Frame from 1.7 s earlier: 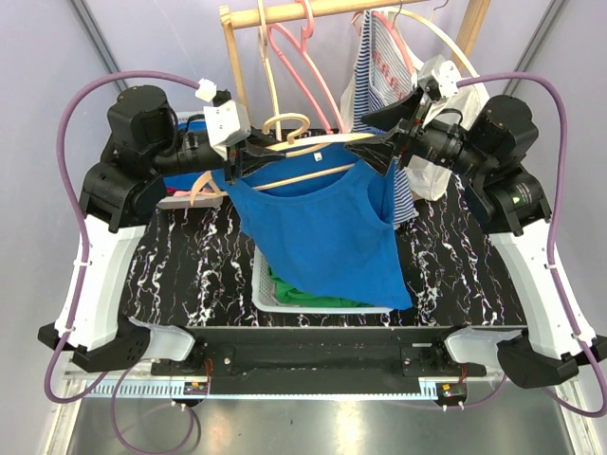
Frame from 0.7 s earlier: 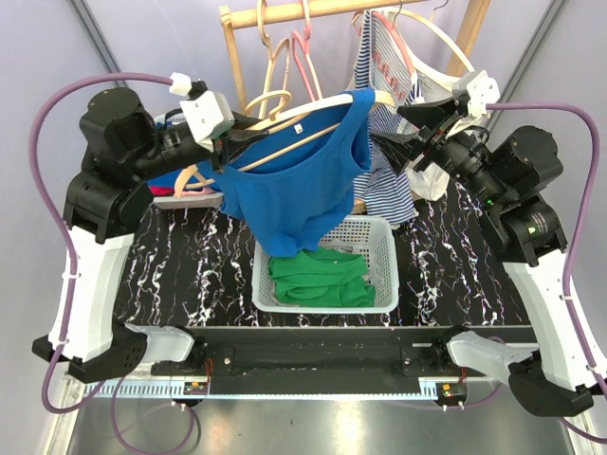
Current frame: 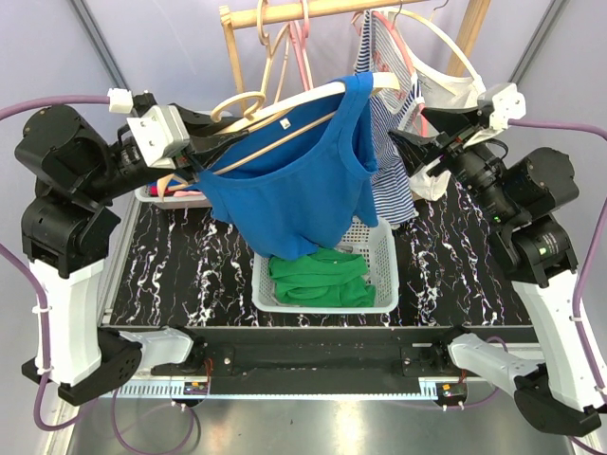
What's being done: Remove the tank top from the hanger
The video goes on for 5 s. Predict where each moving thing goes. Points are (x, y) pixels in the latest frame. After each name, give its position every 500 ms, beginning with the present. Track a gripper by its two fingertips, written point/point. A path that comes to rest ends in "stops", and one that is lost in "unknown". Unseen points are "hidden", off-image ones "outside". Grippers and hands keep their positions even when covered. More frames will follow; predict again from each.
blue tank top: (292, 171) (288, 208) (292, 226) (294, 228) (295, 229) (295, 229) (296, 231) (297, 232) (300, 234) stops
wide light wooden hanger: (272, 126) (274, 168) (283, 185) (287, 186) (289, 187) (289, 187) (290, 189) (290, 191) (286, 194) stops
robot's left gripper: (245, 122)/(248, 128) (248, 150)/(251, 156) (272, 176)/(274, 181) (278, 178)/(279, 182) (280, 179)/(281, 184) (280, 180)/(281, 184) (282, 179)/(283, 184) (282, 183)/(283, 187) stops
robot's right gripper: (391, 129)/(423, 109) (418, 128)/(456, 111) (388, 148)/(419, 126) (366, 162)/(388, 144) (354, 150)/(369, 140) (352, 153)/(367, 142) (353, 159)/(364, 151) (357, 161)/(358, 160) (374, 162)/(374, 162) (406, 179)/(406, 179) (394, 204)/(411, 204)

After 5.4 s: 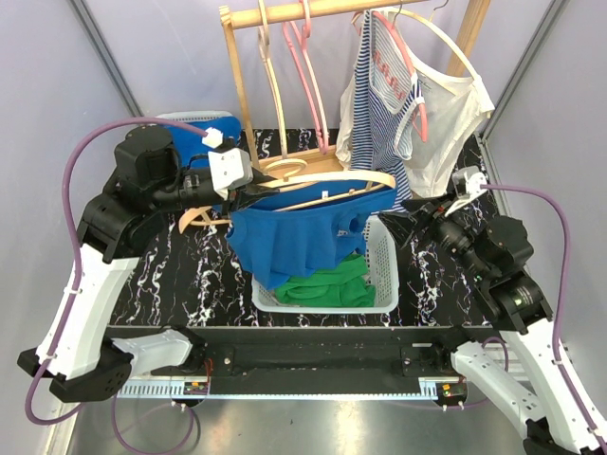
blue tank top: (303, 231) (282, 248) (282, 250) (283, 251) (287, 250) (291, 248) (295, 244) (298, 241) stops
wide light wooden hanger: (286, 192) (289, 193) (304, 202) (318, 209) (334, 216) (342, 213) (353, 208) (363, 210) (366, 217) stops
robot's left gripper: (279, 185)/(280, 189) (280, 185)/(281, 189) (281, 187)/(282, 191) (312, 201)/(311, 205) (330, 204)/(329, 209) (335, 204)/(334, 208) (346, 197)/(345, 202) (312, 157)/(317, 201) (284, 192)/(296, 226) (294, 197)/(295, 200) (290, 191)/(300, 219)
robot's right gripper: (379, 212)/(401, 201) (371, 209)/(390, 200) (395, 206)/(415, 193) (382, 215)/(394, 189) (368, 214)/(377, 194) (361, 216)/(366, 200) (367, 210)/(368, 208) (377, 210)/(378, 208) (377, 218)/(379, 216) stops

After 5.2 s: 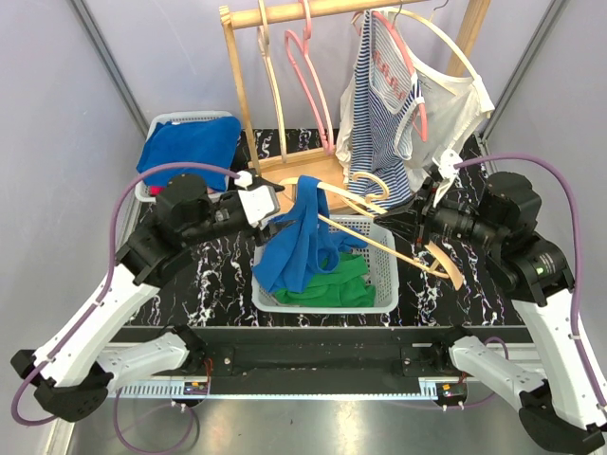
blue tank top: (300, 242) (300, 242) (300, 242) (300, 242) (300, 241) (301, 242) (301, 239) (298, 232) (295, 238) (309, 244) (314, 249)
wide light wooden hanger: (365, 219) (364, 218) (366, 220) (368, 222) (369, 223) (369, 223) (370, 223) (376, 231) (399, 252) (442, 199) (438, 154)
robot's left gripper: (285, 190)/(296, 220) (288, 200)/(298, 229) (295, 210)/(302, 235) (299, 218)/(300, 222) (298, 213)/(303, 228) (276, 208)/(287, 232) (294, 222)/(294, 224) (279, 198)/(279, 198) (272, 194)/(272, 194) (320, 204)/(320, 204) (325, 232)/(327, 239)
robot's right gripper: (377, 216)/(378, 215) (376, 216)/(377, 214) (378, 219)/(379, 217) (380, 221)/(381, 219) (381, 222)/(382, 220) (381, 222)/(383, 220) (382, 222)/(383, 220) (381, 226)/(382, 224) (410, 254)/(411, 252) (451, 200)/(453, 199) (439, 142)/(441, 142)

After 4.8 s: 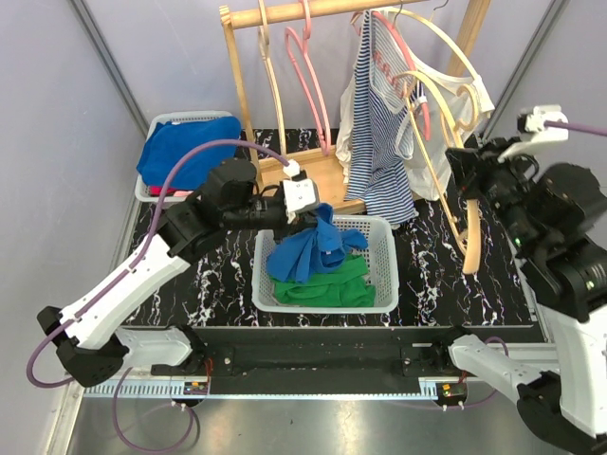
blue tank top: (313, 246) (316, 253) (318, 259) stops
wide light wooden hanger: (446, 159) (425, 144) (402, 125) (370, 91) (354, 76) (344, 69) stops
robot's left gripper: (322, 221)/(323, 223) (321, 242)/(326, 265) (310, 199)/(321, 238) (221, 171)/(252, 218) (238, 169)/(264, 210) (235, 168)/(262, 210) (240, 173)/(266, 213) (258, 164)/(285, 205) (262, 146)/(292, 183) (251, 156)/(282, 190) (251, 162)/(278, 196)
robot's right gripper: (451, 149)/(454, 149) (440, 140)/(443, 140) (405, 115)/(407, 115) (364, 82)/(367, 82) (346, 53)/(349, 53) (336, 48)/(339, 48) (328, 53)/(330, 52) (343, 71)/(354, 69) (397, 59)/(414, 56) (412, 59)/(427, 57) (395, 69)/(411, 67)

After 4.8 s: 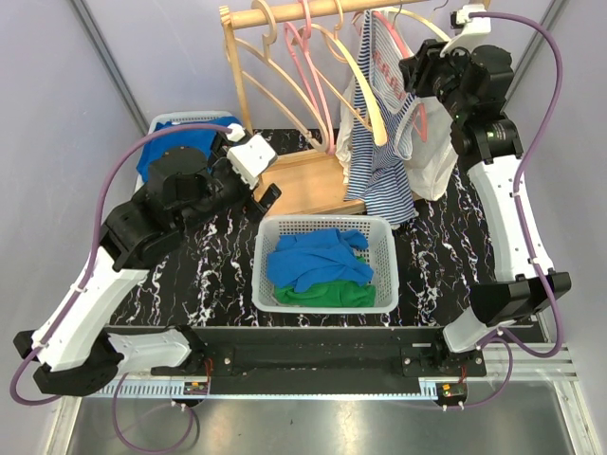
striped tank top: (383, 123) (381, 125) (382, 125) (383, 123) (385, 121) (388, 133) (393, 159) (393, 176) (403, 152) (415, 129) (454, 168)
coral hanger with metal hook: (398, 68) (391, 70) (395, 69) (400, 65) (404, 62) (403, 80) (401, 119) (404, 144) (422, 110) (442, 77) (493, 127)
white tank top: (422, 118) (422, 118) (422, 118) (422, 118) (422, 115) (414, 128) (398, 162) (394, 172) (389, 157) (384, 143) (372, 174)
thin cream hanger with metal hook: (432, 55) (432, 55) (432, 55) (432, 54) (432, 47) (429, 65) (422, 114) (417, 156) (408, 121) (399, 86) (424, 111)
robot's right gripper: (401, 63)/(418, 62) (397, 71)/(401, 71) (398, 78)/(402, 78) (407, 74)/(409, 73) (411, 60)/(414, 60) (416, 85)/(419, 84) (408, 130)/(410, 130) (406, 145)/(408, 144) (471, 81)/(475, 81) (455, 82)/(459, 80) (532, 161)/(536, 160)

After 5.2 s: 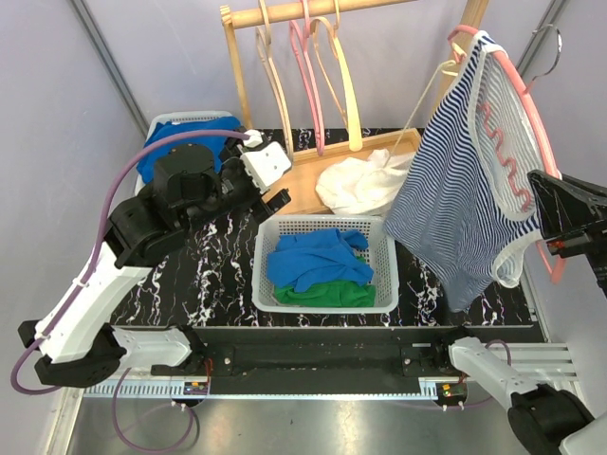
wide light wooden hanger: (338, 76) (338, 76) (332, 76) (328, 75) (325, 74) stops
striped tank top: (467, 180) (433, 194) (416, 204) (405, 212) (394, 220) (375, 229) (357, 236) (352, 237) (348, 237) (346, 234) (343, 226)
coral hanger with metal hook: (509, 142) (446, 140) (420, 156) (410, 168) (401, 180) (378, 184) (354, 187) (350, 184) (346, 183) (345, 178) (343, 167)
white tank top: (368, 184) (365, 188) (365, 190) (367, 190) (368, 191) (370, 191) (372, 191) (373, 192) (375, 193) stops
thin cream hanger with metal hook: (432, 118) (450, 151) (432, 179) (437, 180) (444, 180) (443, 184) (441, 189) stops
robot's left gripper: (263, 152)/(288, 190) (263, 150)/(288, 188) (262, 150)/(287, 187) (262, 150)/(287, 187) (262, 147)/(287, 186) (250, 153)/(272, 204) (301, 144)/(314, 198) (309, 142)/(320, 186) (311, 150)/(320, 189) (312, 147)/(316, 161) (306, 147)/(306, 147)
robot's right gripper: (535, 166)/(540, 165) (449, 137)/(452, 136) (438, 158)/(441, 157) (554, 176)/(558, 172) (441, 189)/(443, 186) (396, 194)/(398, 192) (374, 191)/(375, 188) (370, 189)/(370, 186) (366, 185)/(367, 182) (364, 181)/(365, 178) (358, 172)/(361, 165)

